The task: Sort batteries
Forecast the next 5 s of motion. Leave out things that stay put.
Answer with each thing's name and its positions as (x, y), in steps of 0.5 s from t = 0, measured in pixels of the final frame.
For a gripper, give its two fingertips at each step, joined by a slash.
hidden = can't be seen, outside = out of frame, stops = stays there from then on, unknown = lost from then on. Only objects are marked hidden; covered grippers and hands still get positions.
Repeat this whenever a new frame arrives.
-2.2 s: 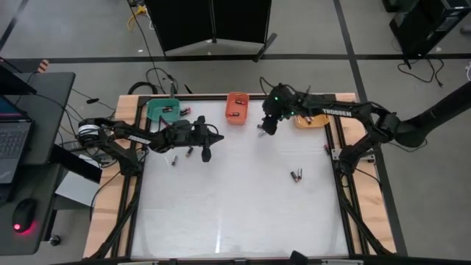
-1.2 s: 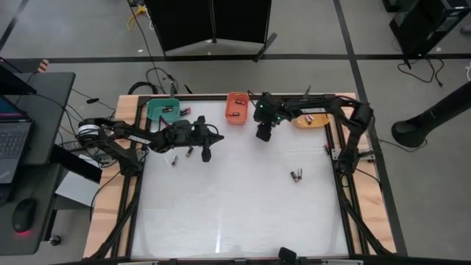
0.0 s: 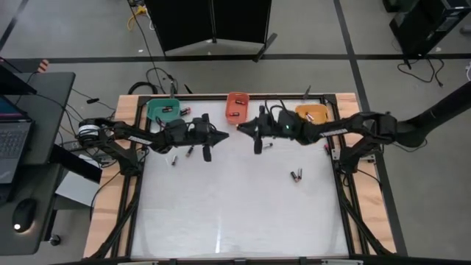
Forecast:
black battery: (238, 127) (238, 131) (238, 134) (238, 137) (239, 136) (236, 129) hidden hidden hidden hidden hidden
robot's left gripper: (229, 135)/(229, 136) (235, 134)/(236, 142) (242, 134)/(242, 143) (243, 138)/(242, 141) (243, 138)/(243, 141) (229, 124)/(230, 127) (179, 115)/(180, 117) (164, 115)/(166, 116) (165, 116)/(167, 117) (166, 116)/(167, 117) (167, 114)/(171, 116)
robot's right gripper: (238, 128)/(238, 125) (237, 135)/(237, 133) (237, 138)/(237, 135) (238, 137)/(238, 135) (239, 137)/(239, 128) (253, 130)/(256, 121) (254, 135)/(256, 130) (252, 140)/(254, 135) stops

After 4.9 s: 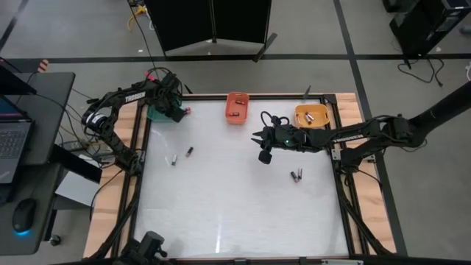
silver battery: (174, 160) (174, 160) (174, 160) hidden hidden hidden hidden hidden (207, 157) (221, 151) (235, 148)
robot's left gripper: (167, 114)/(170, 115) (164, 111)/(168, 114) (171, 111)/(172, 112) (179, 145)/(180, 146) (175, 167)/(176, 167) (168, 161)/(174, 164) (171, 161)/(177, 163) (175, 164)/(178, 166) (193, 162)/(194, 163) (223, 152)/(223, 154) (237, 149)/(237, 151)
robot's right gripper: (252, 139)/(253, 135) (252, 139)/(253, 135) (252, 139)/(253, 136) (243, 149)/(243, 149) (241, 151)/(241, 150) (240, 150)/(240, 149) (240, 151)/(240, 150) (240, 151)/(240, 150) (243, 150)/(243, 149) (256, 152)/(256, 152) (245, 146)/(246, 140)

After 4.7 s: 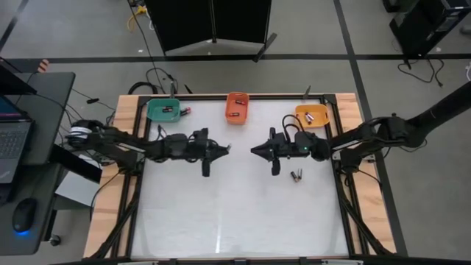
silver battery: (228, 149) (239, 148) (245, 145) (246, 140) (250, 134) (269, 111) hidden hidden hidden hidden hidden
robot's left gripper: (229, 150)/(229, 152) (240, 149)/(240, 151) (245, 148)/(245, 150) (245, 143)/(245, 145) (245, 140)/(245, 145) (244, 145)/(244, 150) (243, 147)/(243, 152) (242, 148)/(242, 153) (238, 137)/(238, 140) (205, 115)/(205, 115) (191, 105)/(191, 105)
robot's right gripper: (251, 152)/(251, 150) (243, 145)/(243, 138) (241, 147)/(241, 139) (241, 142)/(241, 137) (243, 138)/(243, 135) (277, 108)/(279, 106) (298, 106)/(300, 104) (300, 116)/(303, 115) (301, 114)/(307, 111) (296, 115)/(296, 115) (284, 120)/(285, 120)

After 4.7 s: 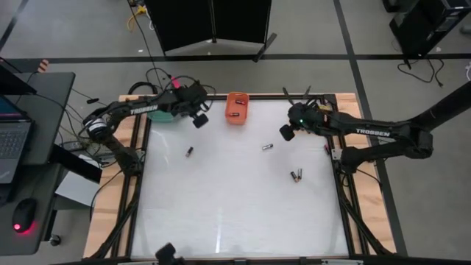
robot's left gripper: (196, 108)/(196, 108) (190, 105)/(190, 105) (187, 102)/(189, 106) (187, 106)/(190, 110) (187, 107)/(189, 111) (189, 107)/(190, 109) (203, 95)/(204, 97) (225, 94)/(226, 95) (238, 110)/(238, 112) (239, 115)/(239, 117) (239, 116)/(239, 118)
robot's right gripper: (289, 118)/(290, 117) (284, 121)/(284, 120) (284, 123)/(284, 123) (284, 123)/(284, 123) (284, 123)/(284, 123) (284, 123)/(284, 123) (284, 123)/(284, 123) (286, 124)/(287, 124) (276, 136)/(276, 136) (274, 142)/(274, 142) (274, 142)/(274, 142)

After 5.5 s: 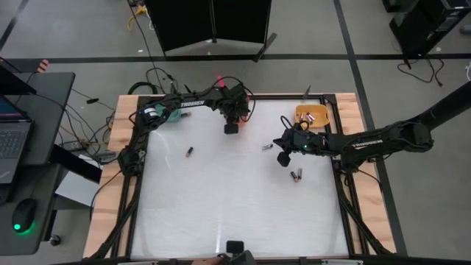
robot's left gripper: (238, 119)/(238, 120) (236, 116)/(236, 119) (238, 114)/(238, 117) (235, 112)/(235, 118) (247, 116)/(247, 116) (235, 132)/(235, 132) (208, 154)/(208, 155) (194, 143)/(198, 147) (193, 120)/(194, 124) (190, 129)/(192, 134) (186, 145)/(192, 152)
robot's right gripper: (274, 142)/(274, 142) (274, 142)/(274, 141) (273, 142)/(274, 141) (273, 142)/(274, 141) (274, 146)/(274, 145) (268, 152)/(268, 152) stops

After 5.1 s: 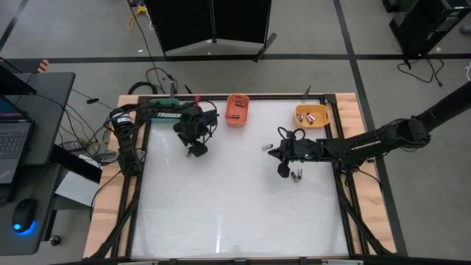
black battery: (189, 152) (189, 151) (192, 149) hidden hidden hidden hidden (171, 115) (171, 115) hidden hidden
robot's left gripper: (186, 146)/(192, 153) (187, 147)/(191, 153) (194, 149)/(195, 151) (183, 115)/(184, 116) (161, 105)/(163, 106) (162, 109)/(163, 109) (164, 111)/(166, 111) (165, 112)/(168, 113) (164, 104)/(168, 106) (187, 98)/(189, 100) (210, 120)/(211, 122)
robot's right gripper: (268, 154)/(269, 153) (268, 154)/(269, 153) (268, 153)/(269, 153) (269, 153)/(269, 153) (269, 153)/(269, 153) (269, 154)/(269, 153) (269, 154)/(269, 153) (269, 153)/(269, 152) (268, 152)/(269, 151) (271, 152)/(271, 151) (284, 155)/(284, 154)

